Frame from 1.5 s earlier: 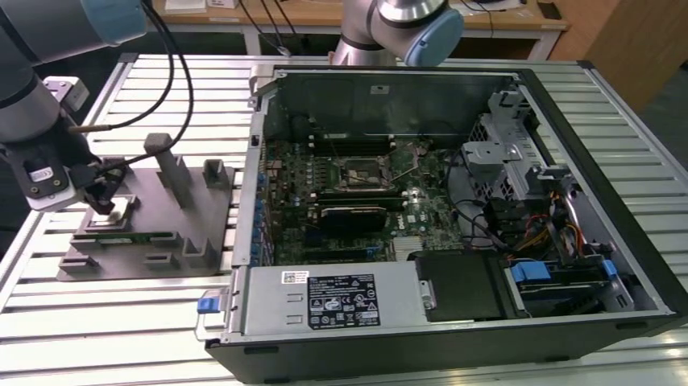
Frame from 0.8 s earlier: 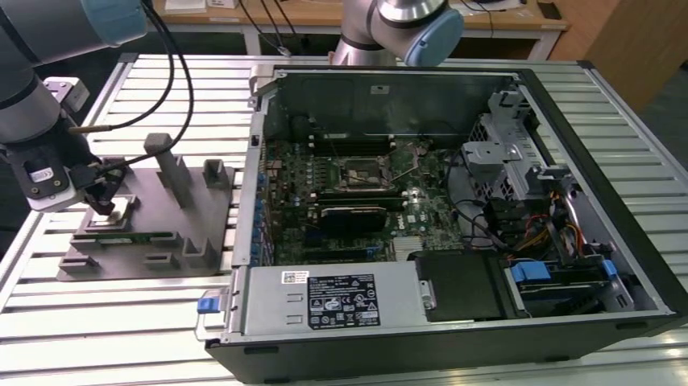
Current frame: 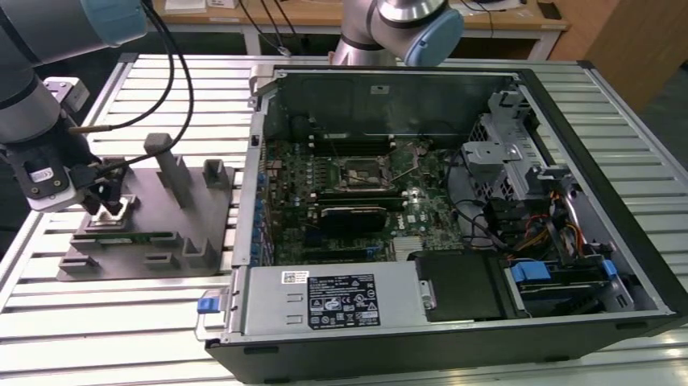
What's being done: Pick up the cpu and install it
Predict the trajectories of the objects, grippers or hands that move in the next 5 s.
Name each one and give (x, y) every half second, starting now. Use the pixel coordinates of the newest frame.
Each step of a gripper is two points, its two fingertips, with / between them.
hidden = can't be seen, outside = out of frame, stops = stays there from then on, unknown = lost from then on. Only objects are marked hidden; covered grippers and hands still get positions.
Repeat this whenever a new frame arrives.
gripper: (116, 210)/(103, 210) (123, 209)/(94, 209) (126, 209)/(89, 208) (127, 210)/(90, 209) stops

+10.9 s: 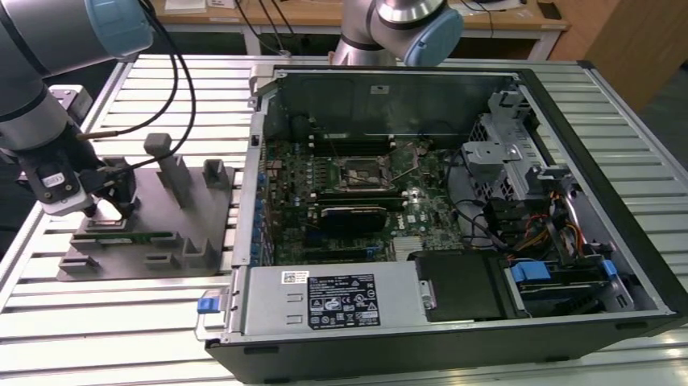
silver square CPU: (110, 212) (109, 212) (108, 210) (104, 206) (99, 199) (96, 195) (92, 190) (90, 186) (87, 183) (84, 179) (81, 174)
gripper: (127, 211)/(98, 212) (127, 211)/(98, 212) (126, 210)/(96, 210) (122, 204)/(92, 204) (120, 200)/(89, 201) (118, 196)/(87, 197) (115, 191)/(84, 192) (113, 187)/(81, 187) (110, 182)/(78, 183) (108, 178)/(75, 179) (105, 174)/(72, 175)

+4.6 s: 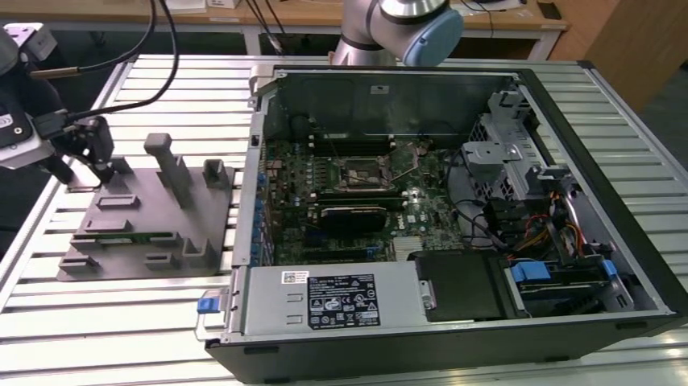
silver square CPU: (84, 178) (80, 173) (76, 167) (72, 162) (68, 157) (64, 151) (59, 144) (55, 137) (50, 130) (46, 123) (41, 116)
gripper: (107, 177)/(75, 179) (105, 173)/(71, 174) (101, 167)/(67, 169) (98, 162)/(63, 163) (94, 156)/(60, 157) (91, 149)/(56, 151) (87, 142)/(52, 144) (83, 135)/(47, 137) (79, 128)/(43, 131) (76, 121)/(38, 124) (72, 115)/(34, 118)

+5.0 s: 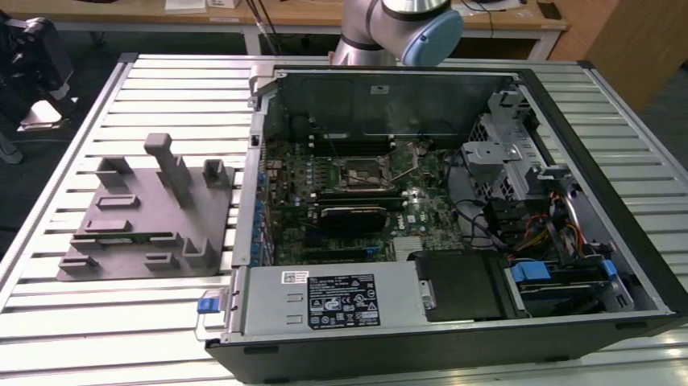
silver square CPU: (41, 116) (42, 114) (43, 113) (44, 112) (46, 112) (51, 111) (60, 111) (75, 110) (91, 110) (107, 109) (121, 109)
gripper: (72, 115)/(34, 118) (68, 109)/(30, 112) (69, 109)/(30, 112) (72, 110)/(33, 112) (76, 110)/(36, 112) (77, 110)/(37, 112) (89, 110)/(49, 112) (103, 110)/(63, 112) (117, 110)/(78, 112) (131, 110)/(92, 112) (144, 110)/(105, 112)

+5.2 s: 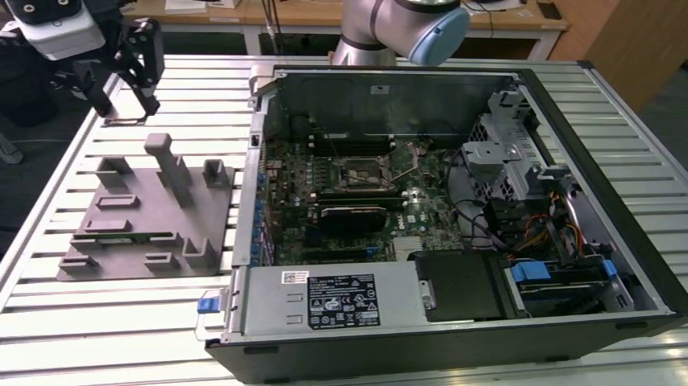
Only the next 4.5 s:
silver square CPU: (127, 109) (141, 109) (154, 109) (168, 108) (182, 108) (195, 108) (209, 108) (225, 108) (241, 108) (251, 108)
gripper: (149, 110)/(110, 112) (163, 110)/(124, 112) (177, 110)/(138, 112) (191, 110)/(152, 111) (203, 110)/(165, 111) (216, 110)/(177, 111) (229, 110)/(191, 111) (244, 110)/(205, 111) (262, 110)/(224, 111) (280, 110)/(242, 111)

